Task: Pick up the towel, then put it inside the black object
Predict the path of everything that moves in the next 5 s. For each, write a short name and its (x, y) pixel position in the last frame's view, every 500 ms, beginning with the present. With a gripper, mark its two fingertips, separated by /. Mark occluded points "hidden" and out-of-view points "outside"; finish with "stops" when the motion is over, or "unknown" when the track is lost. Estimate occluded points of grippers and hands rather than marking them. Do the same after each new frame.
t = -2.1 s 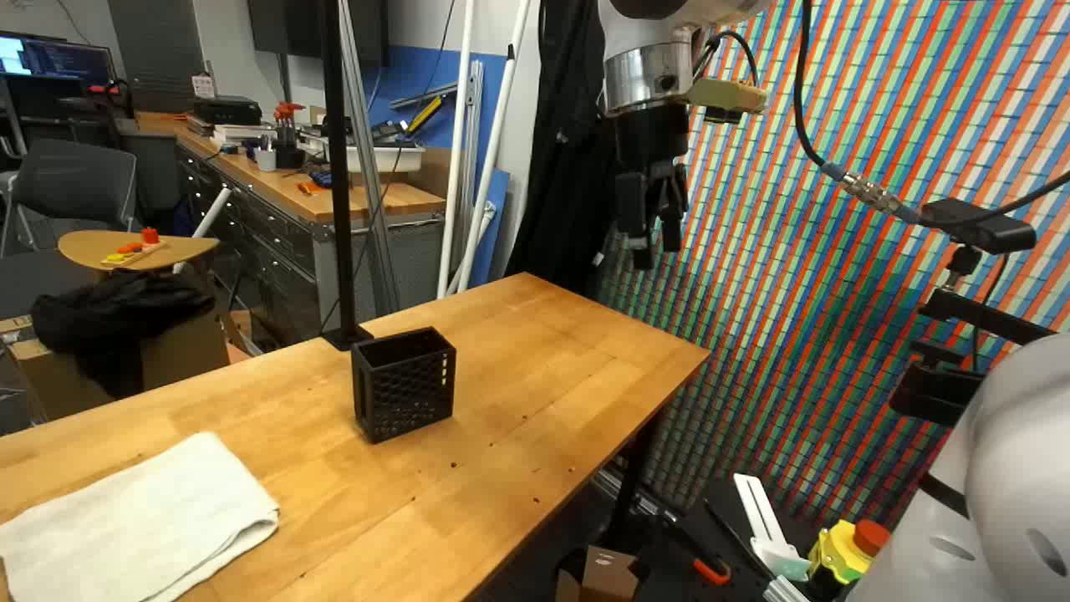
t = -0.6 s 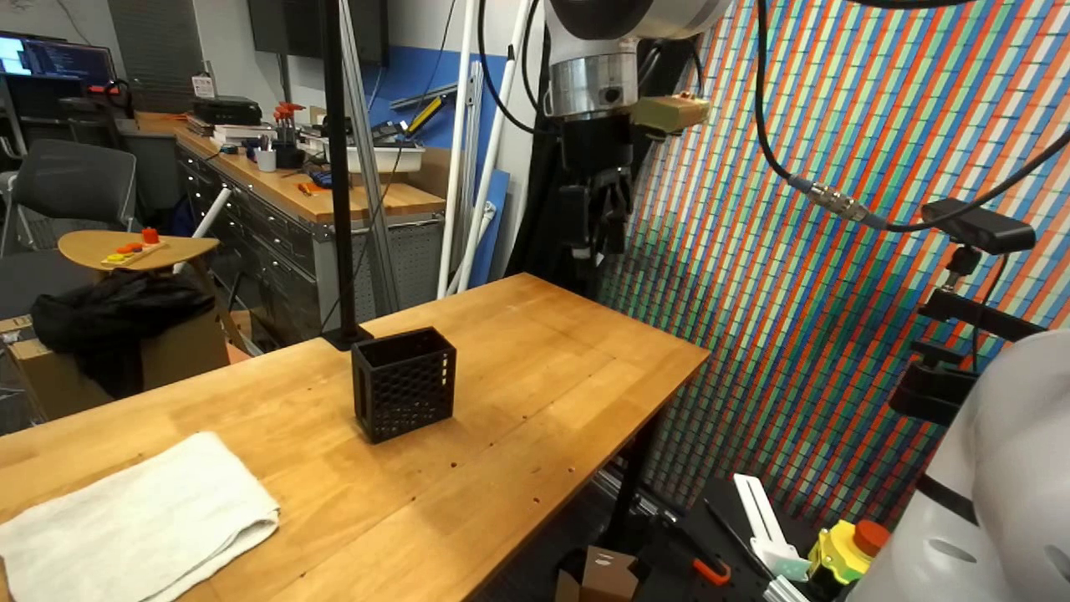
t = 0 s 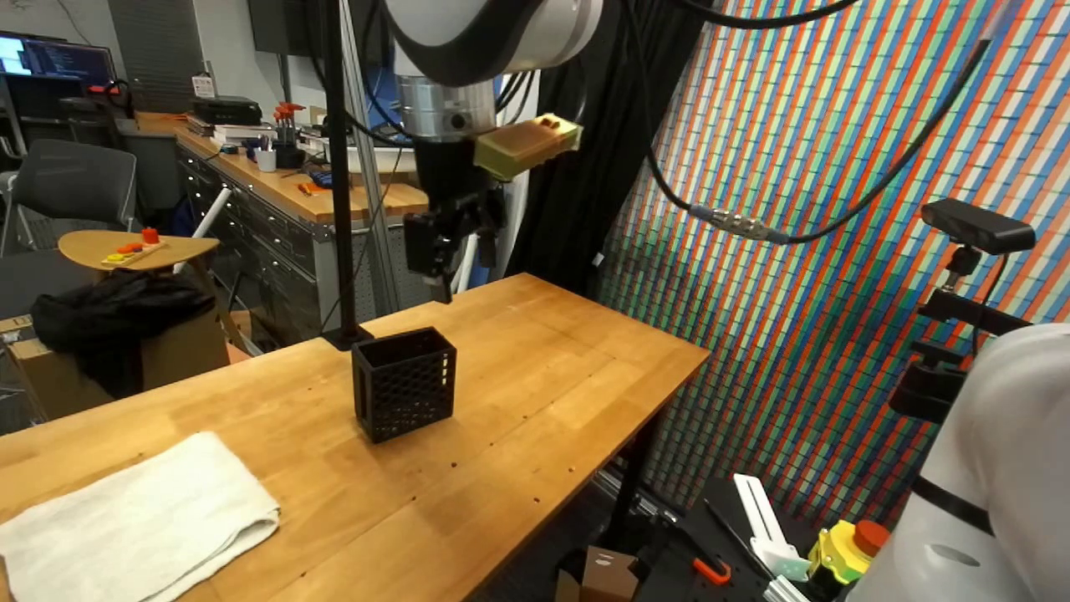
white towel: (137, 528) (137, 528) (137, 528) (137, 528) (137, 528) (139, 531) (144, 532) (156, 525) (210, 459) (267, 377) (336, 336)
gripper: (487, 266)/(446, 298) (385, 280)/(331, 317) (279, 341)/(211, 387) (218, 401)/(145, 454) (195, 469)/(121, 527) (186, 512)/(118, 565) (163, 529)/(137, 548) (170, 507)/(161, 514) (212, 422)/(203, 428) (278, 355)/(270, 359) (345, 312)/(338, 316)

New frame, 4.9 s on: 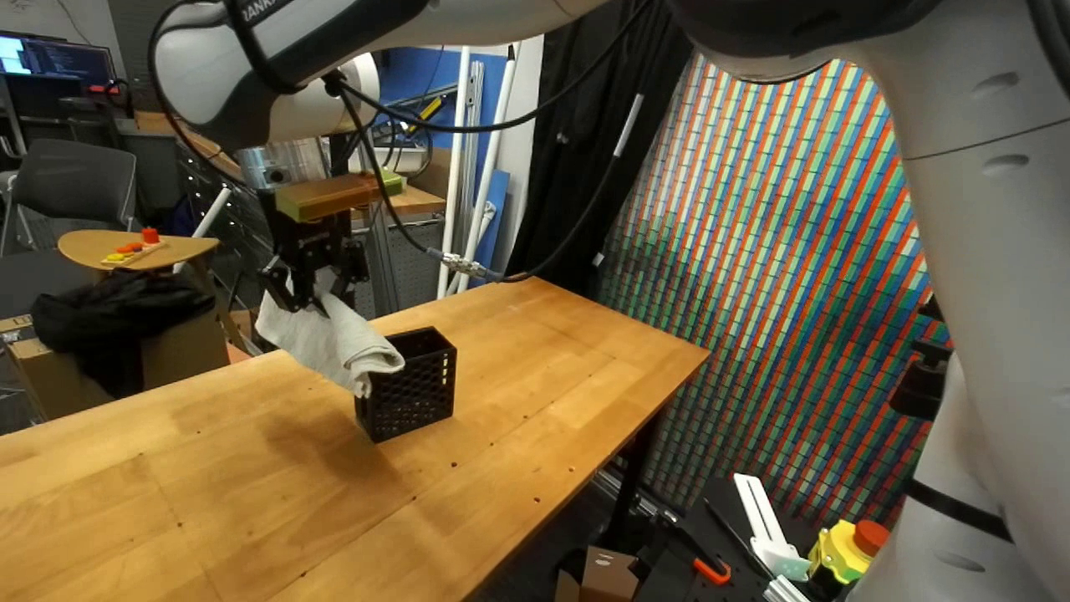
white towel: (329, 339) (383, 314) (403, 308) (407, 308) (406, 324) (409, 339) (415, 338) stops
gripper: (338, 317)/(330, 321) (393, 288)/(387, 291) (421, 281)/(415, 284) (415, 288)/(409, 291) (409, 317)/(403, 320) (400, 349)/(394, 352) (410, 365)/(404, 368) (412, 367)/(406, 370) (425, 355)/(399, 370) (431, 338)/(392, 363) (443, 303)/(407, 330)

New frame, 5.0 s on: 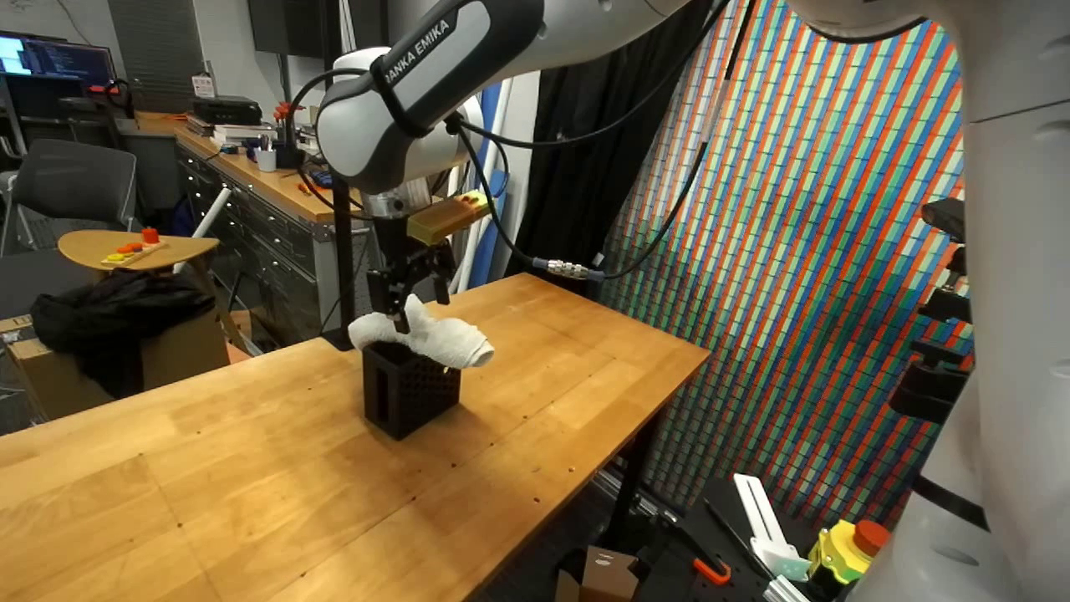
white towel: (421, 334) (421, 335) (421, 336) (418, 336) (410, 336) (402, 339) (399, 344) (395, 348) (390, 351) stops
gripper: (443, 303)/(407, 330) (435, 302)/(414, 319) (428, 319)/(424, 322) (436, 323)/(431, 327) (421, 337)/(417, 341) (420, 354)/(415, 358) (417, 374)/(412, 378) (417, 375)/(412, 378) (411, 374)/(406, 378) (400, 362)/(396, 366) (398, 336)/(393, 340)

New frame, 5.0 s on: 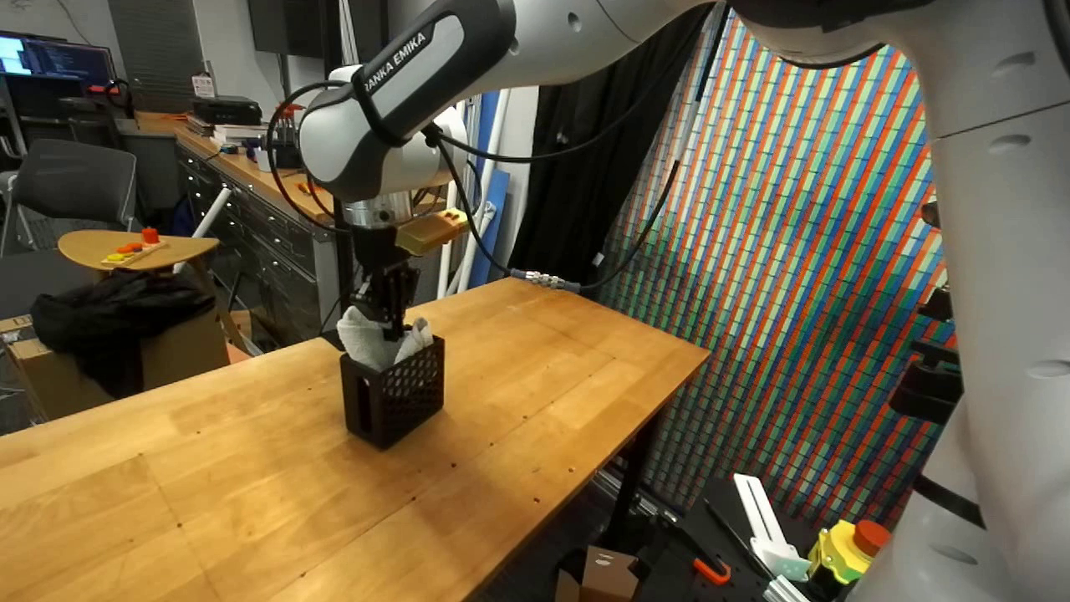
white towel: (386, 355) (388, 355) (388, 355) (388, 355) (388, 355) (388, 355) (388, 356) (388, 362) (389, 372) (390, 378) (389, 388)
gripper: (398, 336)/(393, 340) (389, 304)/(384, 308) (364, 294)/(360, 298) (348, 297)/(344, 302) (348, 303)/(344, 307) (358, 314)/(354, 318) (362, 314)/(357, 318) (369, 331)/(364, 335) (391, 347)/(386, 352) (398, 362)/(393, 367) (400, 368)/(395, 373)

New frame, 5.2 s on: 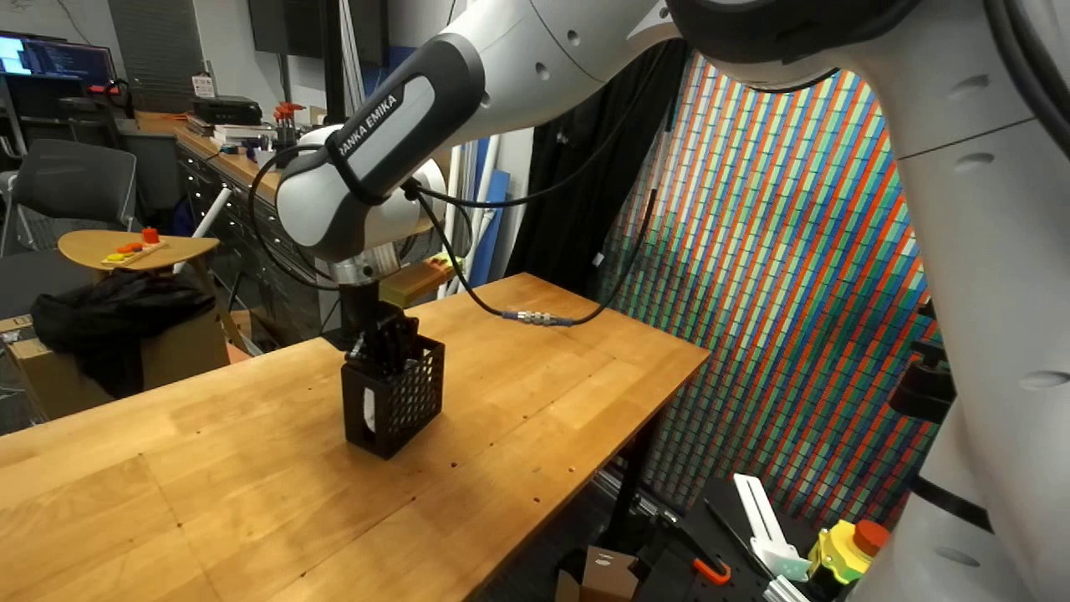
gripper: (403, 388)/(397, 392) (405, 407)/(399, 411) (403, 406)/(397, 410) (386, 376)/(381, 380) (367, 361)/(361, 366) (359, 327)/(354, 332) (363, 333)/(358, 338) (372, 338)/(367, 343) (374, 350)/(369, 355) (376, 361)/(371, 366) (379, 377)/(374, 382)

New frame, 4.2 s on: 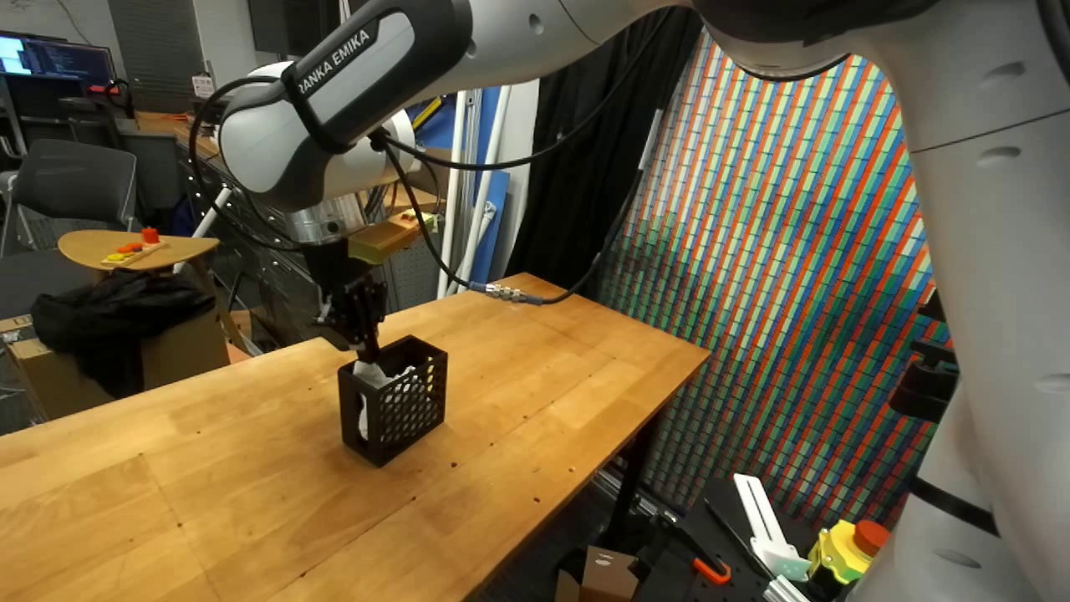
white towel: (388, 398) (388, 400) (388, 401) (388, 403) (389, 404) (397, 402) (411, 397) stops
black perforated basket: (393, 400) (393, 400) (393, 400) (393, 400) (394, 400) (401, 397) (413, 391) stops
gripper: (375, 355)/(370, 360) (377, 367)/(372, 372) (381, 382)/(376, 387) (385, 391)/(379, 395) (385, 393)/(379, 397) (404, 395)/(398, 399) (425, 387)/(421, 390) (431, 387)/(427, 391) (428, 398)/(424, 402) (428, 401)/(424, 404) (428, 381)/(424, 384)

